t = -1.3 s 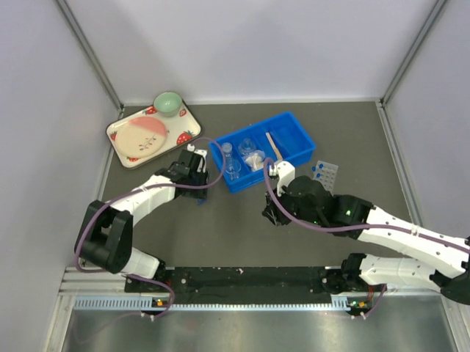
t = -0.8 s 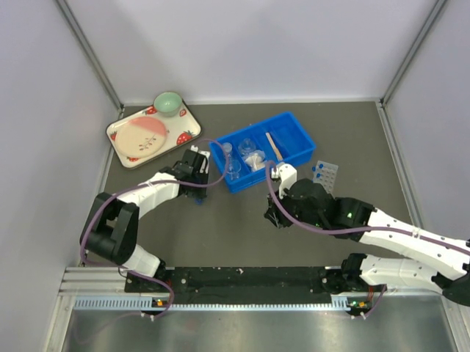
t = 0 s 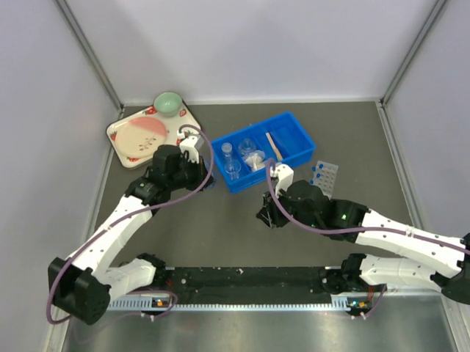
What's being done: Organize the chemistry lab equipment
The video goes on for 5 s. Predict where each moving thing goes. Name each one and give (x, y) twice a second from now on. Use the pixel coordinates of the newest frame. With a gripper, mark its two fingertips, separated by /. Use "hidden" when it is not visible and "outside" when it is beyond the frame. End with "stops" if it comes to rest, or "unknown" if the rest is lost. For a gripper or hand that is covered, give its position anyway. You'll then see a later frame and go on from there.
blue-framed clear safety goggles: (203, 172) (223, 176) (232, 195) (230, 196) (227, 195) (224, 195) (228, 190) (234, 183) (270, 152) (288, 137) (290, 141)
robot's left gripper: (215, 179)/(215, 179) (234, 191)/(234, 191) (232, 209)/(232, 209) (230, 211)/(230, 211) (225, 214)/(225, 214) (224, 215)/(224, 215) (226, 210)/(224, 215) (219, 184)/(225, 201) (202, 183)/(219, 193) (202, 196)/(219, 206) (202, 199)/(218, 210)
robot's right gripper: (257, 214)/(264, 209) (267, 190)/(277, 187) (247, 186)/(254, 185) (237, 181)/(241, 180) (243, 180)/(247, 179) (223, 185)/(226, 184) (222, 183)/(222, 183) (232, 178)/(232, 178) (273, 136)/(274, 136) (275, 126)/(275, 125) (282, 134)/(283, 133)

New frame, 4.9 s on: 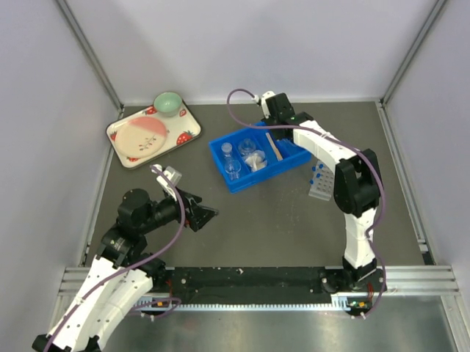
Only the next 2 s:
robot's left gripper: (202, 199)/(218, 210) (203, 200)/(218, 211) (203, 200)/(219, 212) (202, 199)/(219, 208) (197, 185)/(217, 191)
robot's right gripper: (280, 132)/(280, 132) (284, 132)/(284, 132) (281, 141)/(285, 138) (278, 133)/(288, 129) (282, 123)/(306, 118)

